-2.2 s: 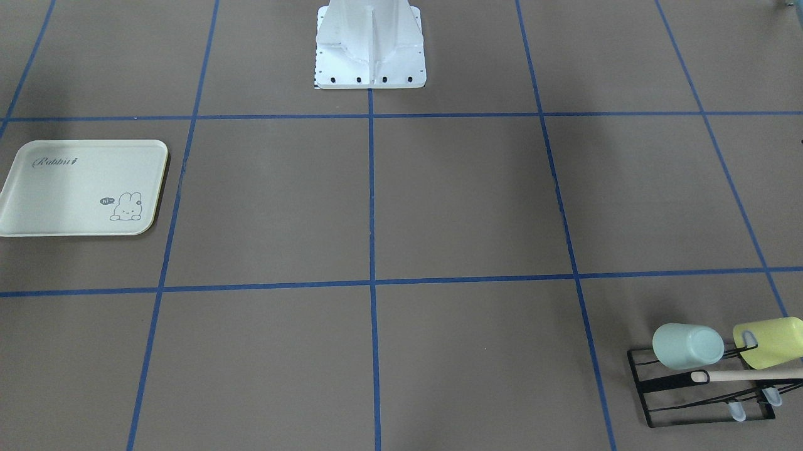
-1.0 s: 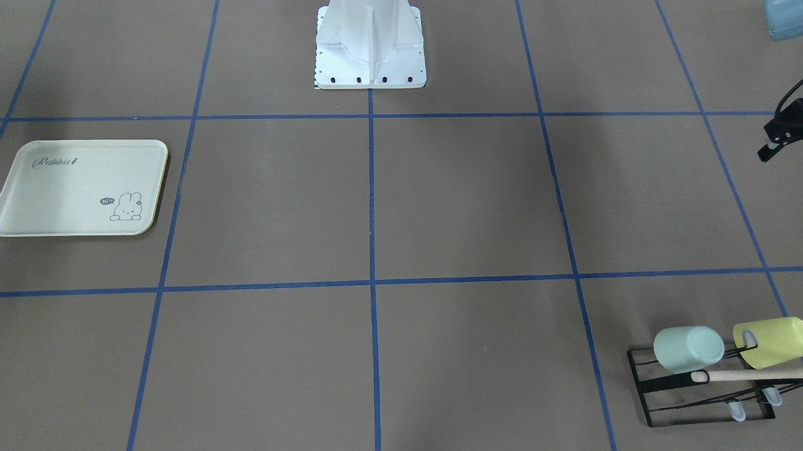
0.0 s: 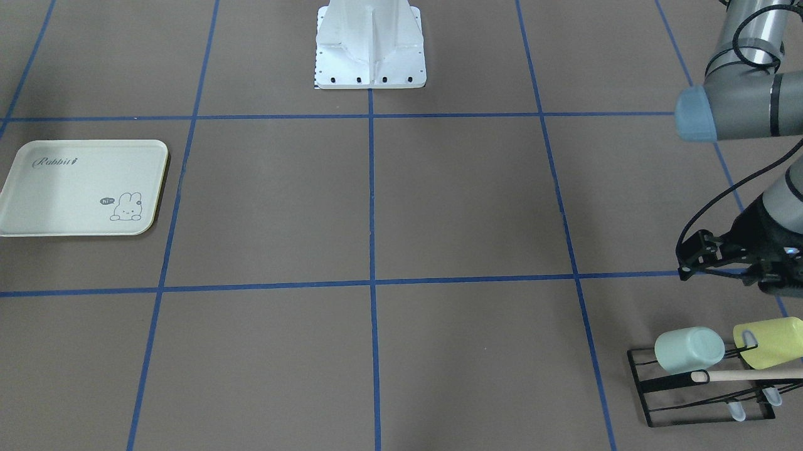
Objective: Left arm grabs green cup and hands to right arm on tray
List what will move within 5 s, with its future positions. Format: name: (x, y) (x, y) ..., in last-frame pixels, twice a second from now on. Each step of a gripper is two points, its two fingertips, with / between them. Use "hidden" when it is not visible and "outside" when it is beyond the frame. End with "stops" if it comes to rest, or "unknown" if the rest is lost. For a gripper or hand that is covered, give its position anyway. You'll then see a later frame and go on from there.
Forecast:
pale green cup: (689, 350) (689, 350) (689, 350) (689, 350) (706, 348) (687, 323) (582, 251) (477, 180) (395, 113) (357, 70) (350, 46)
robot's left gripper: (745, 278)/(686, 273) (734, 322)/(675, 319) (731, 342)/(674, 339) (724, 346)/(668, 343) (716, 350)/(676, 348) (758, 331)/(714, 329) (713, 274)/(671, 275) (515, 178)/(480, 180) (398, 98)/(367, 92) (366, 66)/(340, 54) (352, 44)/(334, 27)
robot's right gripper: outside outside outside outside outside outside outside outside (98, 142)/(72, 163) (193, 87)/(176, 115) (255, 29)/(243, 64)

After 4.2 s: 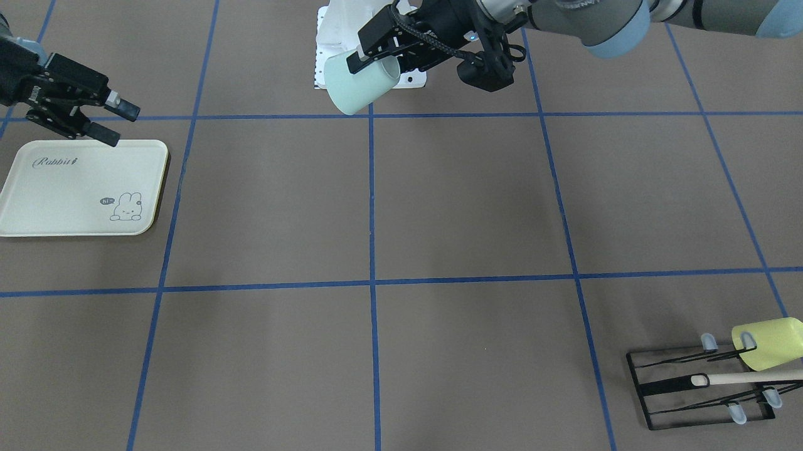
pale green cup: (361, 81) (354, 58) (346, 35) (338, 16) (332, 9) (325, 1) (317, 0) (310, 0) (305, 0) (299, 0) (293, 0)
robot's left gripper: (381, 79)/(352, 70) (355, 56)/(334, 41) (350, 31)/(335, 12) (353, 13)/outside outside outside outside outside outside outside outside
robot's right gripper: (139, 117)/(120, 142) (231, 55)/(213, 85) (271, 10)/(266, 49) outside/(287, 38) outside/(292, 37) outside/(293, 34) outside/(292, 29) outside/(291, 20) outside/(290, 6) outside outside

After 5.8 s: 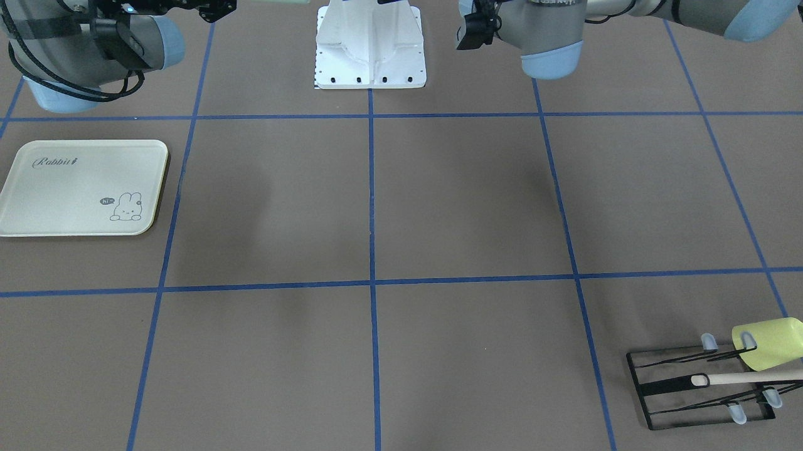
pale green cup: (281, 0) (199, 56) (119, 105) (44, 142) (46, 151) (49, 159) (53, 166) (57, 164) (61, 162) stops
robot's left gripper: outside (418, 46)/(416, 16) (514, 93)/(498, 67) (572, 138)/(548, 123) (617, 159)/(593, 148) (642, 172)/(612, 164) (656, 171)/(625, 163) (661, 165)/(630, 157) (660, 163)/(630, 154) (659, 163)/(628, 153) (689, 170)/(653, 158)
robot's right gripper: outside (202, 54)/(203, 56) (99, 117)/(99, 119) (32, 144)/(31, 144) outside (12, 184)/(10, 184) (33, 169)/(31, 169) (42, 162)/(40, 162) (44, 162)/(38, 163) (47, 151)/(2, 159) (9, 138)/outside

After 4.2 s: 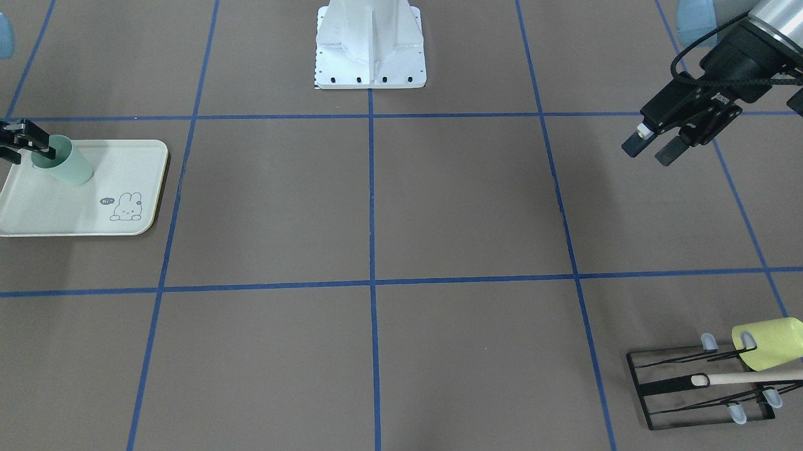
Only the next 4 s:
robot's left gripper: (659, 163)/(629, 154) (665, 165)/(632, 154) (731, 169)/(690, 157) (794, 140)/(748, 132) outside/(773, 115) outside outside outside outside
robot's right gripper: (51, 159)/(21, 163) (32, 144)/outside outside outside outside outside outside outside outside

